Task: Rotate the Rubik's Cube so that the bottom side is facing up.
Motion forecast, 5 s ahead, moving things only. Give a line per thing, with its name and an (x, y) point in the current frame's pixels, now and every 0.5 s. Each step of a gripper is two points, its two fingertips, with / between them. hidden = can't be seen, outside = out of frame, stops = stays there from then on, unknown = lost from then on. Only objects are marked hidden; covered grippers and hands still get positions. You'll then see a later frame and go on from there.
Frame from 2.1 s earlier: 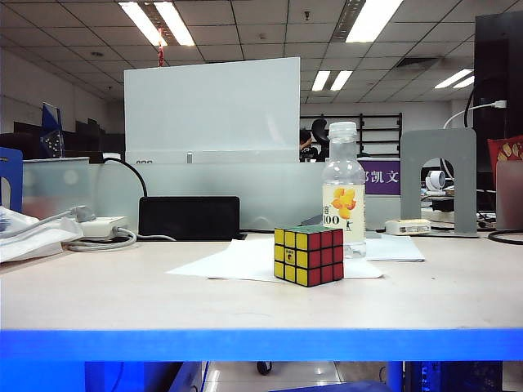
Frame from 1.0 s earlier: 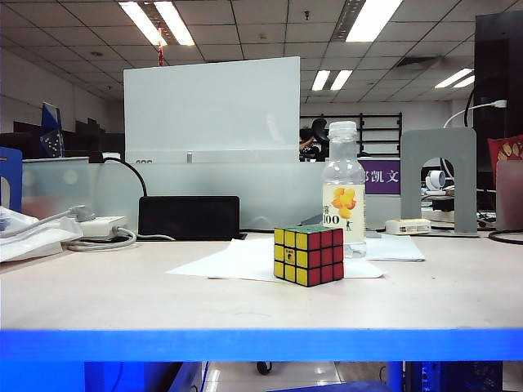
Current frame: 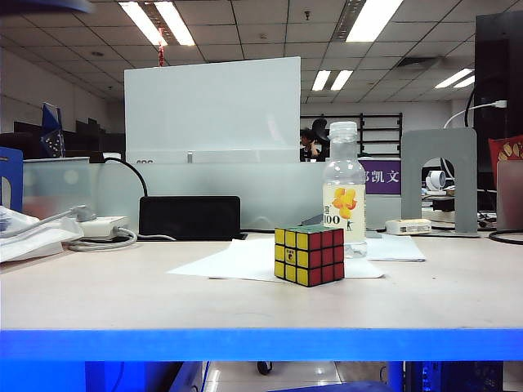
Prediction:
Rubik's Cube: (309, 256) (309, 256) (309, 256) (309, 256) (309, 256) (308, 255) (307, 255) (305, 255) (301, 256) (279, 161) (272, 55)
robot's left gripper: (93, 14)/outside (129, 78)/(142, 62) (111, 73)/(141, 43) (83, 101)/(115, 74) (66, 111)/(99, 86) (63, 113)/(96, 89) (62, 115)/(95, 91) (58, 118)/(91, 93) (53, 120)/(86, 98) (58, 118)/(86, 100) (143, 51)/(165, 23)
robot's right gripper: outside outside (393, 39)/(436, 84) (302, 128)/(356, 155) (297, 200)/(348, 214) (272, 231)/(318, 228) (272, 234)/(317, 229) (275, 268)/(323, 262) (280, 265)/(315, 262) (211, 148)/(246, 178) outside/(273, 47)

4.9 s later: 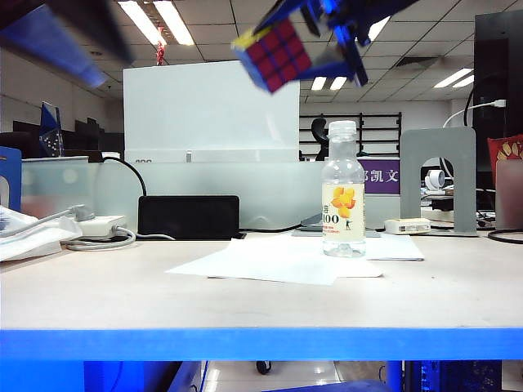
Rubik's Cube: (272, 55) hidden hidden hidden hidden hidden hidden hidden hidden hidden (172, 26)
robot's left gripper: (109, 82)/(136, 62) outside outside outside outside outside outside outside outside outside (173, 84)/(203, 73)
robot's right gripper: (249, 20)/(272, 70) outside outside outside outside outside outside outside outside outside/(341, 3) outside/(340, 3)

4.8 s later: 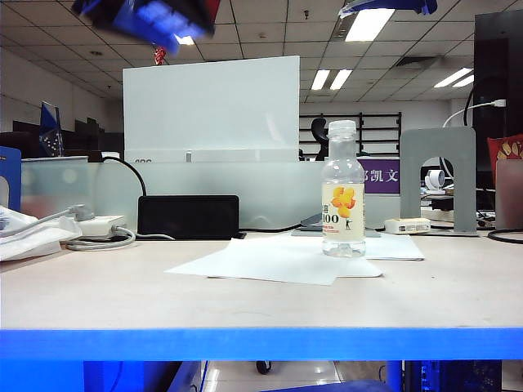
Rubik's Cube: (177, 4) (162, 66) (148, 111) (180, 147) (240, 158) (272, 210) (286, 261) stops
robot's left gripper: (185, 54)/(213, 40) (162, 115)/(194, 106) (131, 157)/(167, 147) (162, 208)/(204, 187) (240, 187)/(281, 172) (238, 230)/(286, 217) (260, 291)/(330, 277) (277, 221)/(337, 210) outside outside outside
robot's right gripper: outside/(341, 3) outside/(338, 5) outside/(336, 22) outside/(323, 42) outside/(323, 42) outside/(323, 41) outside/(323, 42) outside/(321, 27) outside outside outside

